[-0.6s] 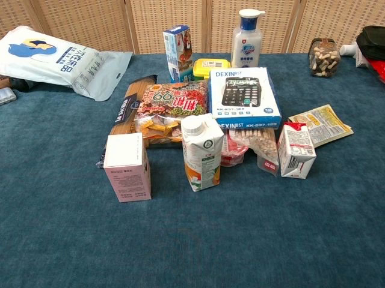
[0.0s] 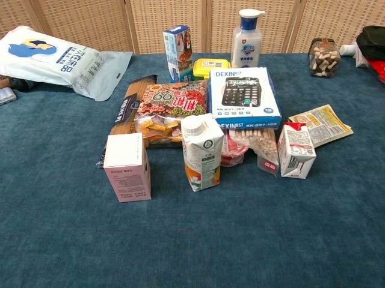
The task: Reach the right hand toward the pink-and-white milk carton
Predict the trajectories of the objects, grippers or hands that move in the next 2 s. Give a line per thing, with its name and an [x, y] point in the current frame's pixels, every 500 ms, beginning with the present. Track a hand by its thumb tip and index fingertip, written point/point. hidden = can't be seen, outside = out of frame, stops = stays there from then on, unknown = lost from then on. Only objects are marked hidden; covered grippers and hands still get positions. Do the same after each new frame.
pink-and-white milk carton: [297, 150] [297, 150] [297, 150] [296, 151] [307, 142]
five-fingered robot hand: outside [378, 150]/[355, 82] [326, 172]/[296, 105] [301, 180]/[282, 118] [304, 158]/[292, 110]

